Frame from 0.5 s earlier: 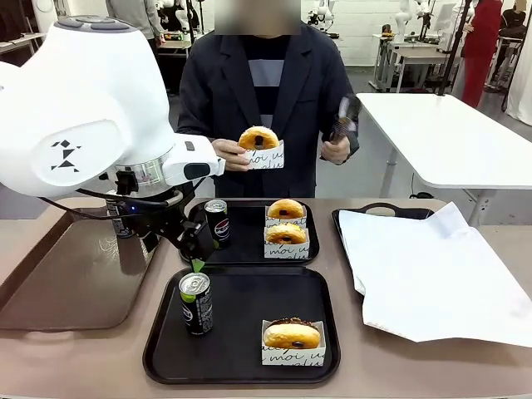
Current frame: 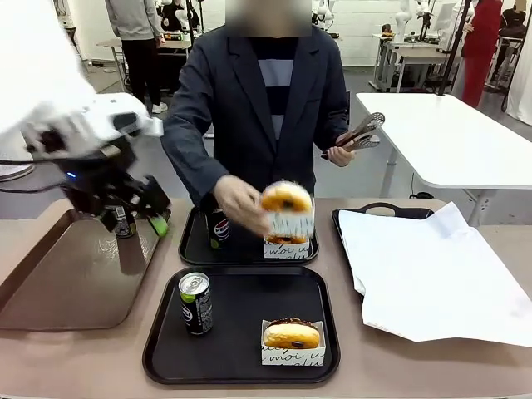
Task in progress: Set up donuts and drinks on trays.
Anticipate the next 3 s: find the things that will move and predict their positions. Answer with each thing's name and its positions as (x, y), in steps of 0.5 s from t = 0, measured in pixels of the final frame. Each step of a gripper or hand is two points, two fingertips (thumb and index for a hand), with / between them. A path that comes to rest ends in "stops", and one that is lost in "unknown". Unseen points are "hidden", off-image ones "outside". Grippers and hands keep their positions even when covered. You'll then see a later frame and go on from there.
chocolate donut in paper box: (288, 209) (288, 254) (288, 290) stops
metal tongs: (357, 137) (353, 139) (346, 141) (327, 145) (305, 142) (306, 146) (306, 148)
hand on the left: (263, 199)/(269, 224) (258, 207)/(259, 228) (242, 205)/(239, 222) (192, 176)/(185, 186) outside outside outside
hand on the right: (338, 140)/(337, 148) (335, 141)/(333, 149) (330, 142)/(326, 151) (315, 145)/(308, 157) (296, 142)/(288, 155) (297, 144)/(289, 157) (298, 145)/(290, 159)
robot's left gripper: (161, 231)/(117, 228) (92, 185)/(66, 217) (48, 202)/(40, 241) (23, 230)/(24, 262) stops

